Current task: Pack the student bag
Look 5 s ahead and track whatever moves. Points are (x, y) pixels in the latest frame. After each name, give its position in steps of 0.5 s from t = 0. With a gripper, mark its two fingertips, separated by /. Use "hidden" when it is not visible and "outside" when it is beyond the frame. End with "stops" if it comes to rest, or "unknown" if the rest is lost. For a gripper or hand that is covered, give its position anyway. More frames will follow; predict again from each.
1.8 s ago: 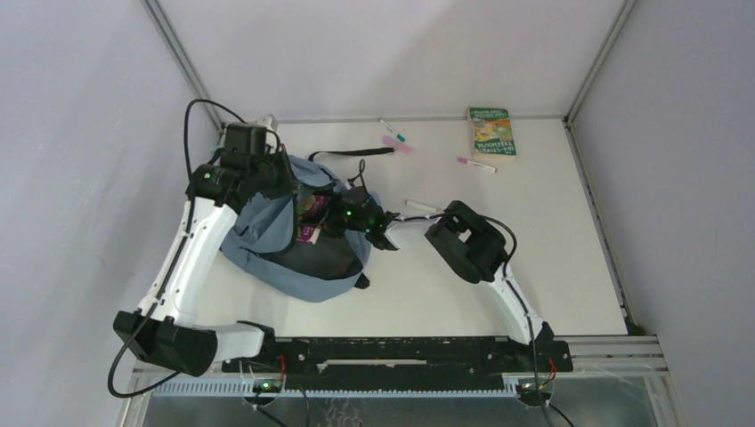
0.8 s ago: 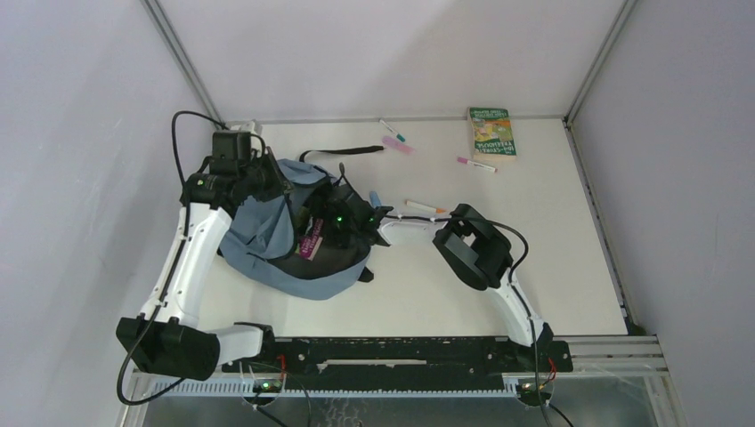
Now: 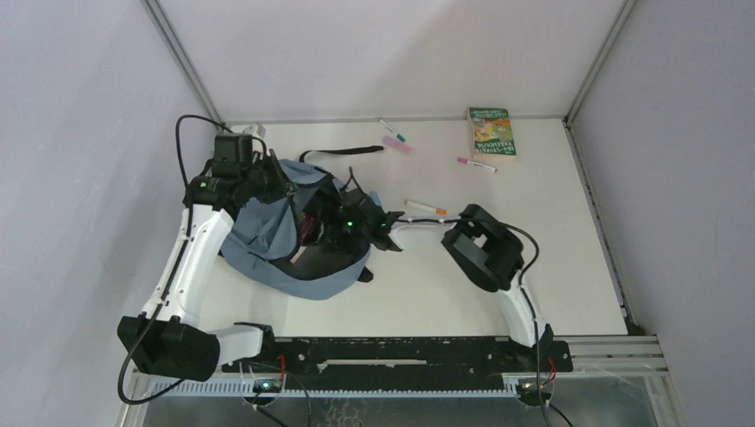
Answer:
green book: (492, 133) (492, 133) (492, 133) (492, 133) (492, 133) (492, 133) (493, 136) (501, 152) (502, 176) (478, 193) (455, 196)
white marker with pink cap: (477, 164) (477, 164) (477, 164) (477, 164) (477, 164) (477, 164) (477, 166) (478, 178) (474, 199) (452, 212) (426, 217)
robot's left gripper: (297, 189)/(297, 189) (303, 209)/(303, 209) (302, 229)/(326, 225) (354, 205)/(376, 207) (372, 205)/(392, 206) (365, 212)/(385, 212) (364, 215)/(385, 214) (357, 226)/(378, 225) (352, 227)/(373, 228) (349, 234)/(369, 235) (346, 235)/(367, 236)
robot's right gripper: (306, 241)/(324, 248) (349, 215)/(369, 219) (458, 178)/(480, 192) (481, 183)/(501, 196) (499, 142)/(519, 155) (497, 135)/(517, 147) (506, 145)/(517, 153) (513, 167)/(521, 171) (518, 199)/(528, 204) (465, 214)/(473, 221) (449, 203)/(464, 214)

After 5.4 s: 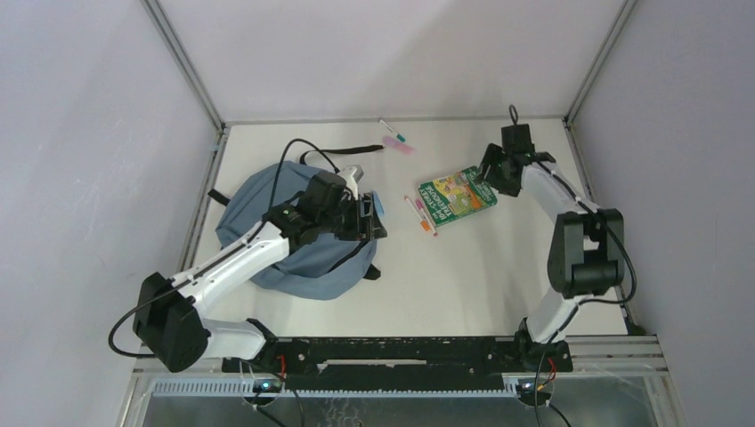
green book: (457, 196) (455, 196) (466, 216) (468, 221) (468, 222) (467, 223) (470, 224) (472, 220) (477, 221) (483, 220) (488, 217)
robot's left gripper: (365, 233)/(385, 233) (363, 231)/(383, 231) (366, 237)/(386, 237) (413, 197)/(435, 200) (441, 184)/(464, 187) (439, 193)/(462, 196) (443, 205)/(463, 207) (444, 205)/(462, 207) (450, 201)/(470, 205) (431, 171)/(455, 172) (429, 214)/(453, 203)
robot's right gripper: (476, 183)/(498, 191) (432, 165)/(456, 164) (487, 202)/(506, 209) (505, 198)/(526, 212) (495, 230)/(514, 246) (492, 234)/(509, 249) (497, 232)/(513, 248) (499, 233)/(499, 233) (507, 232)/(507, 232) (516, 231)/(516, 231) (517, 228)/(517, 228)

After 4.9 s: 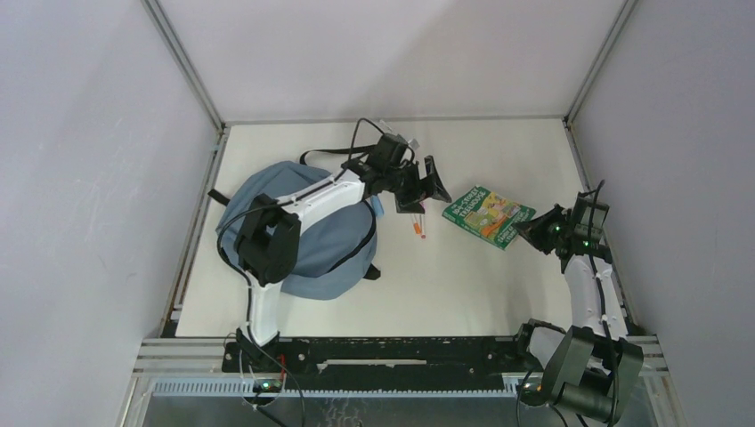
green book: (488, 217) (488, 216) (485, 209) (476, 191) (466, 173) (472, 168) (472, 172) (468, 175) (466, 177) (474, 194) (476, 210)
robot's left gripper: (427, 211)/(450, 201) (444, 224)/(467, 208) (454, 226)/(471, 210) (459, 203)/(463, 199) (440, 164)/(443, 159) (446, 156)/(447, 152) (444, 163)/(445, 158) (443, 164)/(444, 159) (438, 165)/(439, 160) (395, 181)/(410, 173) (344, 236)/(371, 241)
robot's right gripper: (517, 228)/(517, 228) (517, 227)/(517, 227) (515, 227)/(515, 227) (504, 221)/(517, 244) (500, 212)/(504, 237) (503, 195)/(499, 218) (498, 183)/(490, 205) (498, 177)/(490, 199) (487, 182)/(486, 184) (507, 197)/(507, 201) (499, 212)/(500, 216)

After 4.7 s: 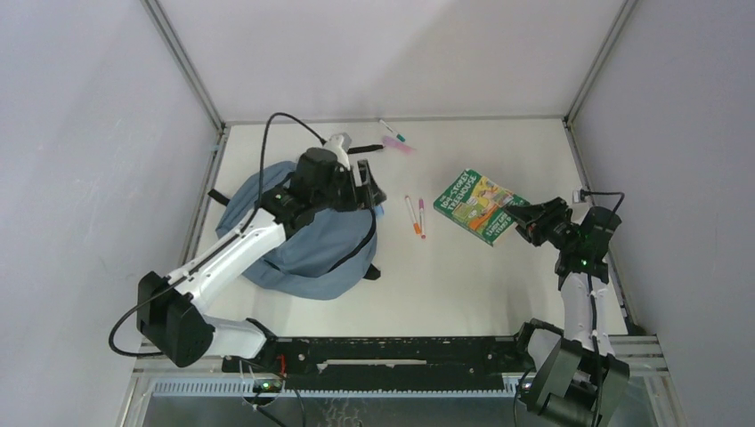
green book: (480, 206) (473, 212) (470, 213) (426, 216) (366, 232) (325, 225) (304, 226) (296, 231) (296, 236) (297, 236) hidden
robot's left gripper: (361, 199)/(385, 197) (341, 247)/(364, 254) (345, 247)/(345, 247) (314, 215)/(314, 215) (300, 201)/(300, 201) (301, 193)/(301, 193) (305, 194)/(305, 194) (307, 194)/(307, 194) (304, 193)/(304, 193) (308, 200)/(308, 200) (337, 241)/(356, 241)
robot's right gripper: (504, 208)/(505, 212) (495, 211)/(496, 215) (492, 212)/(493, 216) (450, 211)/(452, 214) (388, 224)/(391, 228) (341, 219)/(343, 223) (310, 217)/(313, 221) (290, 224)/(309, 240) (304, 236)/(328, 248) (351, 235)/(377, 238) (412, 210)/(438, 219)

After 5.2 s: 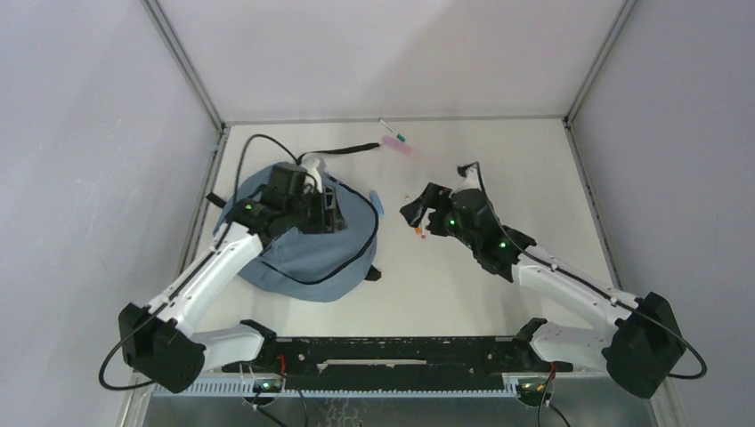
robot's left gripper: (328, 226)/(346, 226) (284, 207)/(299, 198) (290, 230)/(303, 223) (290, 230)/(308, 227) (284, 219)/(307, 217) (286, 215)/(300, 215) (284, 201)/(284, 201) (276, 197)/(276, 197) (282, 200)/(282, 200) (285, 206)/(285, 206) (283, 207)/(283, 207)
robot's right gripper: (403, 210)/(427, 216) (347, 237)/(347, 237) (361, 227)/(363, 227) (387, 222)/(389, 222) (387, 226)/(388, 226) (388, 227)/(390, 227) (398, 221)/(401, 222) (427, 216)/(436, 218) (424, 217)/(436, 219) (420, 214)/(432, 216) (416, 211)/(428, 213)

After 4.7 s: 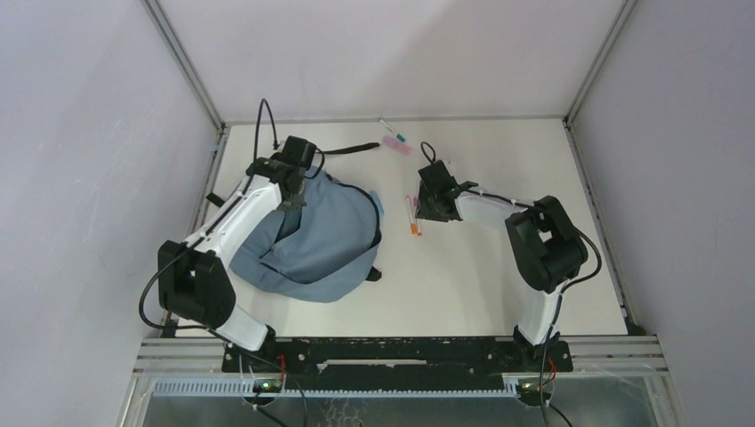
white marker with pink cap: (418, 216) (416, 216) (428, 223) (425, 214) (408, 215) (396, 222) (331, 209) hidden hidden hidden hidden
robot's left gripper: (284, 207)/(284, 207) (281, 207)/(286, 207) (279, 196)/(307, 191) (364, 214)/(385, 208) (388, 208)/(403, 199) (402, 211)/(402, 211) (325, 191)/(326, 191) (300, 183)/(301, 183) (307, 192)/(309, 193) (295, 202)/(296, 203) (288, 200)/(300, 206)
robot's right gripper: (419, 215)/(431, 217) (417, 218)/(429, 219) (432, 226)/(432, 226) (426, 219)/(426, 219) (406, 219)/(406, 219) (397, 227)/(397, 227) (404, 221)/(422, 222) stops

